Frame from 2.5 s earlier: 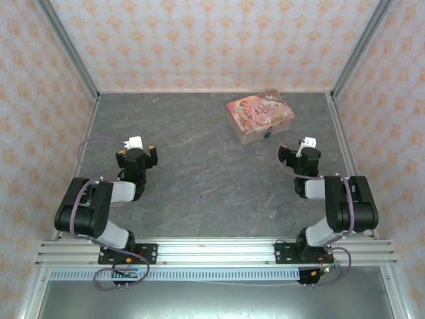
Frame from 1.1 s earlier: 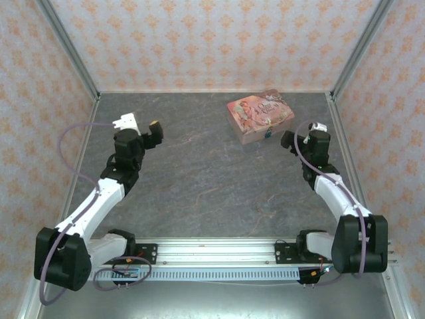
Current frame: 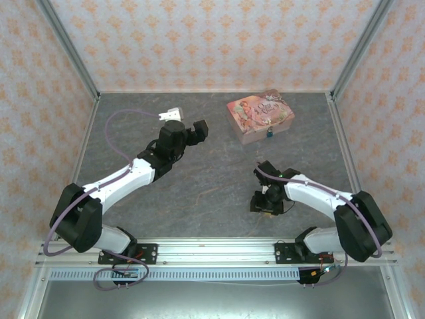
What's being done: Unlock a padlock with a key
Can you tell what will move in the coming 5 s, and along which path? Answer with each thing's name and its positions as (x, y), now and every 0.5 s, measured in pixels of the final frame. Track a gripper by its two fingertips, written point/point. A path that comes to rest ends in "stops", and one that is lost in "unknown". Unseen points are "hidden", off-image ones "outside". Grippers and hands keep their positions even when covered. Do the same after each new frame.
robot's left gripper: (183, 128)/(205, 124) (183, 128)/(205, 124) (181, 130)/(204, 126) (186, 129)/(208, 122) (195, 118)/(213, 120) (212, 109)/(229, 130) (226, 110)/(235, 126) (229, 115)/(234, 125) (231, 120)/(232, 122) (225, 130)/(225, 130) (214, 145)/(214, 145)
robot's right gripper: (251, 213)/(261, 212) (256, 214)/(260, 213) (254, 206)/(254, 206) (246, 180)/(246, 180) (234, 134)/(234, 134) (230, 115)/(230, 115) (229, 118)/(229, 118) (228, 119)/(228, 119) (228, 119)/(228, 119) (234, 133)/(240, 128) (234, 161)/(237, 142)

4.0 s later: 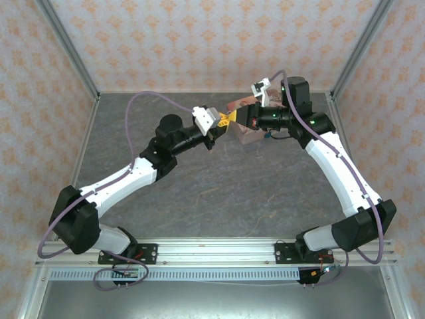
small silver key: (228, 116) hidden hidden hidden hidden hidden hidden hidden (236, 140) (256, 128) (264, 129)
robot's left gripper: (231, 120)/(232, 122) (225, 130)/(225, 130) (214, 145)/(214, 145) (210, 154)/(210, 154) (211, 153)/(211, 153) (212, 153)/(212, 153) (212, 155)/(212, 155) (212, 155)/(212, 155) (200, 133)/(209, 153) (203, 118)/(224, 117) (230, 128)/(247, 120)
robot's right gripper: (228, 119)/(228, 119) (234, 133)/(240, 128) (234, 161)/(236, 142) (219, 159)/(219, 145) (215, 159)/(214, 149) (213, 156)/(213, 150) (215, 155)/(214, 150) (215, 153)/(215, 153) (237, 142)/(237, 142) (255, 131)/(255, 131) (263, 133)/(263, 133)

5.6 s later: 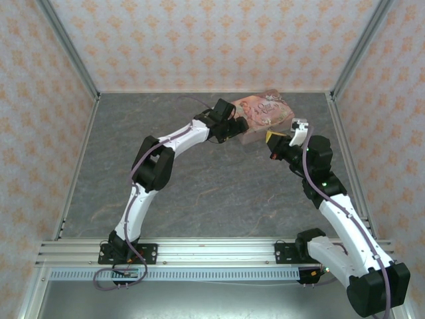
pink illustrated box: (260, 116) (250, 128) (232, 144) (230, 144) (230, 144) (230, 143) stops
small blue padlock: hidden (250, 148) (220, 161) (220, 162) hidden hidden hidden hidden hidden hidden hidden
small silver key: (267, 130) (266, 133) (256, 134) (246, 138) (244, 138) (243, 137) stops
robot's left gripper: (231, 136)/(247, 130) (209, 145)/(225, 137) (187, 147)/(204, 140) (193, 149)/(211, 148) (212, 162)/(227, 166) (215, 166)/(226, 169) (216, 163)/(227, 167) (220, 164)/(228, 167) (219, 163)/(227, 166) (219, 161)/(226, 164) (221, 161)/(225, 162)
robot's right gripper: (265, 134)/(265, 134) (264, 136)/(264, 136) (254, 137)/(254, 137) (244, 141)/(244, 141) (242, 141)/(242, 141) (240, 139)/(240, 139) stops

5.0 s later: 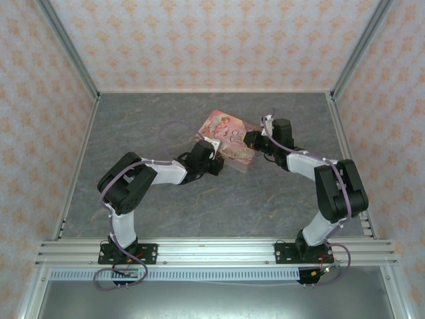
pink illustrated box: (228, 141) (231, 140) (234, 135) (235, 133) (235, 130) (234, 127) stops
small silver key: (242, 134) (248, 134) (241, 163) (241, 158) (240, 154) (240, 151) (239, 148) (236, 146) stops
robot's left gripper: (221, 161)/(225, 162) (223, 159)/(226, 160) (228, 154)/(232, 153) (233, 152)/(236, 150) (232, 150)/(235, 148) (233, 147)/(235, 145) stops
robot's right gripper: (240, 136)/(240, 136) (246, 137)/(246, 137) (241, 167)/(241, 167) (239, 162)/(239, 162) (240, 156)/(240, 156) (238, 154)/(238, 154) (238, 152)/(238, 152) stops

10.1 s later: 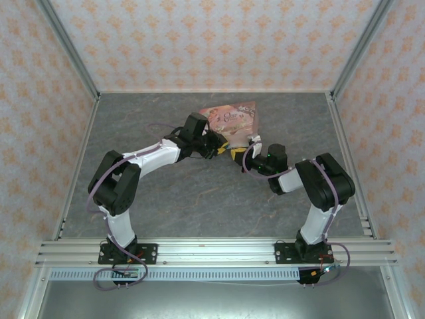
robot's left gripper: (228, 148)/(230, 145) (229, 148)/(231, 145) (228, 146)/(230, 144) (228, 146)/(230, 143) (228, 146)/(230, 143) (228, 146)/(230, 144) (227, 147)/(229, 145) (230, 153)/(232, 151) (228, 157)/(235, 150) (216, 166)/(220, 158) (227, 156)/(229, 148)

